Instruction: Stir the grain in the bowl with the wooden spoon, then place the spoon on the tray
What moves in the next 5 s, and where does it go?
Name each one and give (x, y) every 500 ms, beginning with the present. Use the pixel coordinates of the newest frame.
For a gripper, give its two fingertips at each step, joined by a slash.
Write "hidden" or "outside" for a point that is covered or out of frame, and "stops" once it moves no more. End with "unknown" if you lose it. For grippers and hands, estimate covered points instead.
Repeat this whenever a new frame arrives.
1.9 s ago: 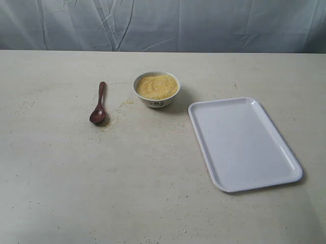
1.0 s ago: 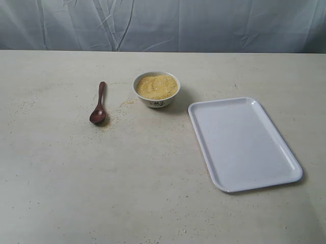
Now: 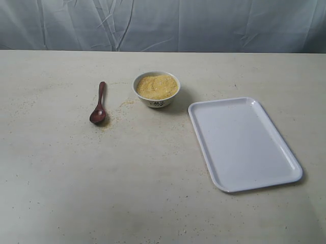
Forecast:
dark wooden spoon: (99, 105) (99, 105) (99, 105) (100, 100) (105, 77) (110, 54) (138, 54) (148, 79) stops
robot's left gripper: outside (31, 70)/(31, 70) (85, 71)/(98, 73) (92, 93)/(109, 94) (99, 94)/(104, 94) (97, 52)/(102, 52) (139, 42)/(143, 39) (142, 67)/(150, 61) (119, 62)/(136, 59) (129, 19)/(129, 20) (153, 48)/(153, 48)

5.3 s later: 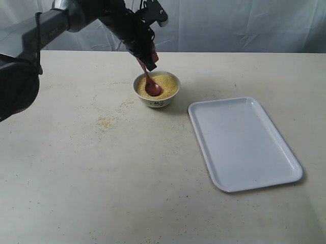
white bowl of yellow grain: (156, 89) (156, 89) (157, 86) (160, 84) stops
robot's left gripper: (156, 59)/(156, 59) (152, 68)/(152, 68) (151, 68)/(151, 68) (143, 73)/(143, 73) (145, 62)/(145, 62) outside outside outside (13, 39)/(13, 39) (53, 49)/(53, 49) (102, 83)/(108, 65)

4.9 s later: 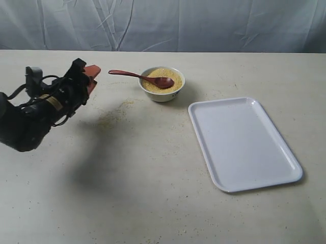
dark wooden spoon: (144, 79) (144, 79) (144, 78) (147, 72) (148, 60) (142, 44) (135, 29) (136, 35) (141, 45) (147, 52) (152, 59)
robot's left gripper: (93, 80)/(97, 68) (116, 84)/(124, 61) (122, 77)/(127, 64) (125, 59)/(126, 56) (132, 45)/(133, 43) outside outside outside (130, 24)/(133, 24) (144, 37)/(146, 38) (148, 36)/(151, 37)

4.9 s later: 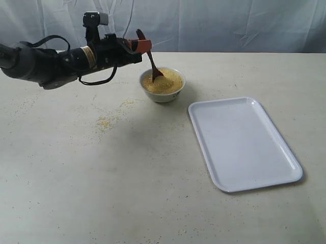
dark wooden spoon: (151, 59) (154, 58) (152, 61) (148, 54) (143, 53) (141, 51) (146, 63) (149, 63) (152, 63) (171, 68) (230, 113)
robot's left gripper: (149, 45)/(151, 46) (149, 34)/(152, 35) (148, 46)/(150, 47) (138, 31)/(140, 32) (140, 42)/(142, 43) (129, 24)/(131, 24) (140, 51)/(142, 51) (138, 33)/(140, 34) (150, 51)/(152, 52) (152, 26)/(154, 27) (222, 79)/(226, 78)

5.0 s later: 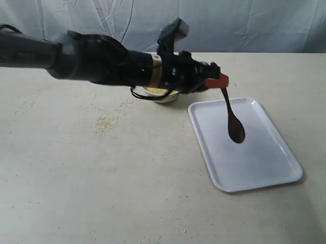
dark wooden spoon: (230, 113) (239, 132) (242, 142) (242, 139) stops
robot's left gripper: (222, 79)/(226, 78) (226, 110)/(233, 106) (215, 128)/(233, 121) (210, 121)/(227, 118) (182, 64)/(182, 64) (8, 7)/(9, 8) (13, 112)/(14, 112) outside outside outside outside

